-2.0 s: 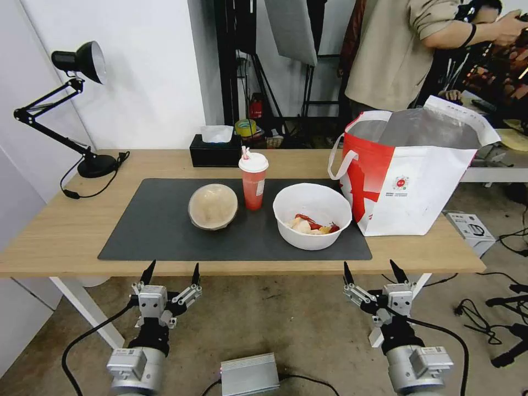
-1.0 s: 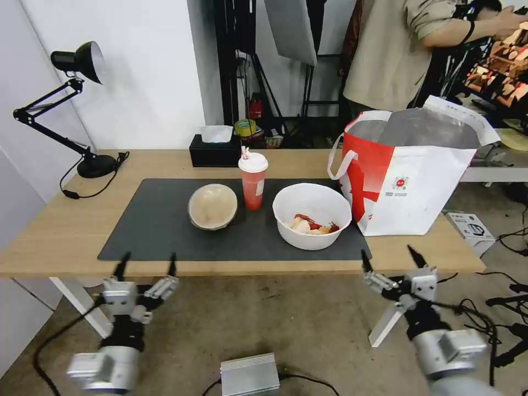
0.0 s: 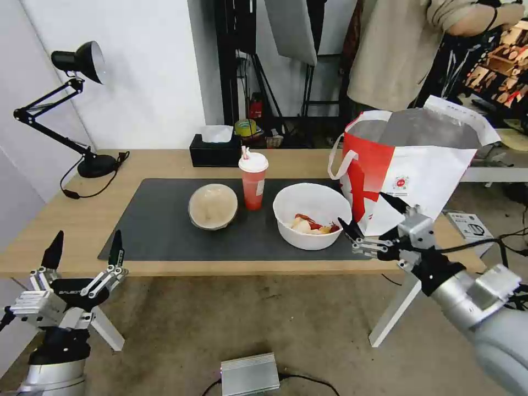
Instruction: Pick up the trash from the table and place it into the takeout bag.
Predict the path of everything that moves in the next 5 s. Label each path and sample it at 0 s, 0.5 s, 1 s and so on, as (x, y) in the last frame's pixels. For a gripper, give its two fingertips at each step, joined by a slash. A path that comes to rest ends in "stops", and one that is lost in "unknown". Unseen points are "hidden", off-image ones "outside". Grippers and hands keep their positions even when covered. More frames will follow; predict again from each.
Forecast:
robot's left gripper: (60, 236)/(120, 234) (73, 241)/(129, 240) (77, 243)/(132, 242) (79, 249)/(131, 247) (80, 254)/(131, 252) (80, 255)/(130, 253) (81, 258)/(130, 255) stops
robot's right gripper: (381, 194)/(339, 220) (365, 179)/(331, 210) (337, 184)/(310, 215) (315, 188)/(294, 218) (308, 199)/(291, 229) (310, 210)/(294, 240) (306, 218)/(291, 247) (307, 217)/(292, 245) (311, 217)/(295, 245) (309, 222)/(296, 247) (303, 230)/(297, 240)

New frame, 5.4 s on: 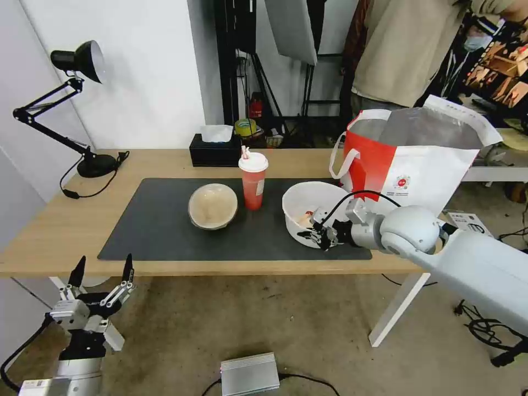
white plastic bowl with food scraps: (320, 215) (320, 211) (320, 207) (319, 203) (311, 186) (310, 152) (341, 115) (386, 95) (423, 90) (442, 91) (437, 95)
robot's left gripper: (83, 260)/(130, 257) (82, 261)/(130, 257) (87, 260)/(134, 256) (85, 263)/(133, 260) (86, 263)/(133, 260) (92, 264)/(138, 262) (95, 263)/(142, 261) (103, 263)/(149, 262) (107, 261)/(152, 261) stops
robot's right gripper: (299, 234)/(299, 234) (296, 234)/(296, 234) (298, 228)/(298, 228) (293, 220)/(293, 220) (277, 216)/(277, 216) (271, 189)/(271, 189) (302, 146)/(302, 146) (348, 123)/(348, 124) (380, 115)/(379, 115) (397, 113)/(397, 113) (394, 113)/(394, 113)

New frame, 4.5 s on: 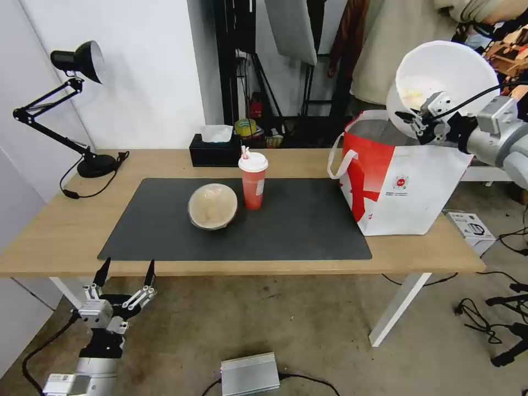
white plastic bowl with food scraps: (442, 91) (437, 95) (435, 106) (434, 107) (434, 109) (429, 113) (424, 117) (421, 119) hidden hidden hidden
robot's right gripper: (397, 113)/(397, 113) (394, 113)/(394, 113) (394, 120)/(394, 120) (394, 125)/(394, 126) (392, 125)/(392, 125) (394, 121)/(387, 127) (403, 114)/(380, 134) (410, 111)/(380, 137) (409, 108)/(379, 135) (409, 102)/(377, 127) (413, 94)/(380, 121)

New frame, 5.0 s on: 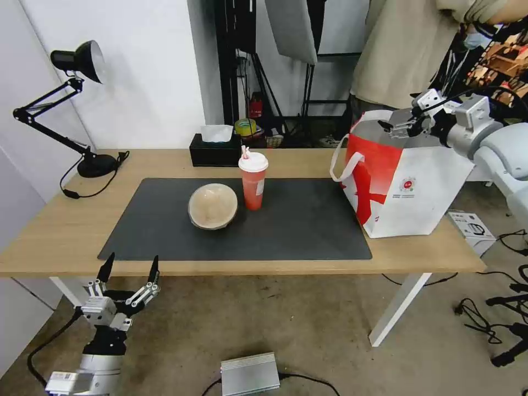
robot's left gripper: (112, 256)/(157, 259) (110, 252)/(156, 254) (113, 240)/(161, 244) (115, 239)/(163, 245) (118, 242)/(166, 247) (115, 244)/(164, 248) (113, 247)/(163, 251) (114, 247)/(163, 251) (114, 247)/(163, 251) (113, 248)/(162, 252) (118, 241)/(166, 245)
robot's right gripper: (413, 94)/(380, 121) (416, 90)/(379, 117) (414, 104)/(372, 127) (415, 133)/(370, 151) (402, 175)/(357, 189) (385, 206)/(341, 219) (373, 229)/(330, 242) (372, 232)/(330, 245) (374, 228)/(332, 241) (363, 225)/(324, 239) (349, 219)/(316, 238)

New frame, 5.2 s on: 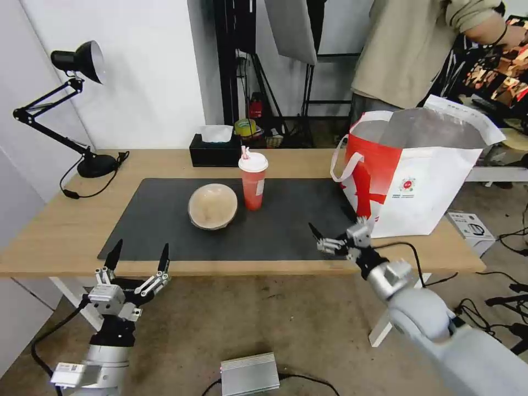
robot's left gripper: (120, 243)/(168, 247) (118, 248)/(165, 250) (115, 248)/(163, 250) (111, 250)/(160, 252) (110, 252)/(159, 253) (111, 252)/(160, 253) stops
robot's right gripper: (341, 206)/(310, 224) (314, 199)/(286, 215) (292, 193)/(265, 209) (274, 186)/(247, 201) (270, 183)/(243, 198) (268, 180)/(242, 196) (267, 179)/(242, 195) (266, 179)/(241, 195) (265, 180)/(240, 195) (265, 178)/(241, 193) (264, 177)/(242, 190)

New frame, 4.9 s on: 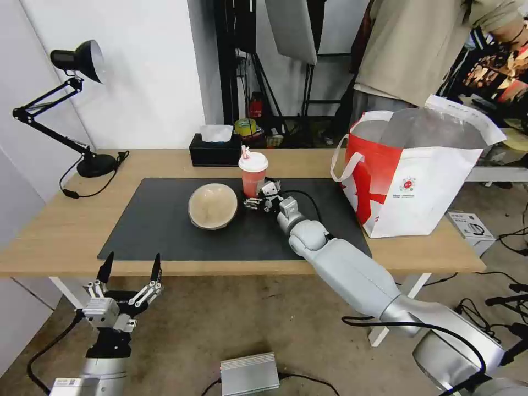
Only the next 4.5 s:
red cup with white lid: (253, 179) (249, 178) (248, 176) (249, 168) (261, 145) (285, 104) (322, 76) (369, 57) (396, 59) (399, 77)
robot's right gripper: (266, 177)/(242, 191) (253, 181)/(242, 188) (247, 183)/(246, 184) (249, 175)/(248, 175) (253, 159)/(252, 160) (273, 123)/(272, 124) (323, 69)/(322, 71) (375, 57)/(374, 59) (403, 71)/(402, 73) (409, 82)/(408, 84)

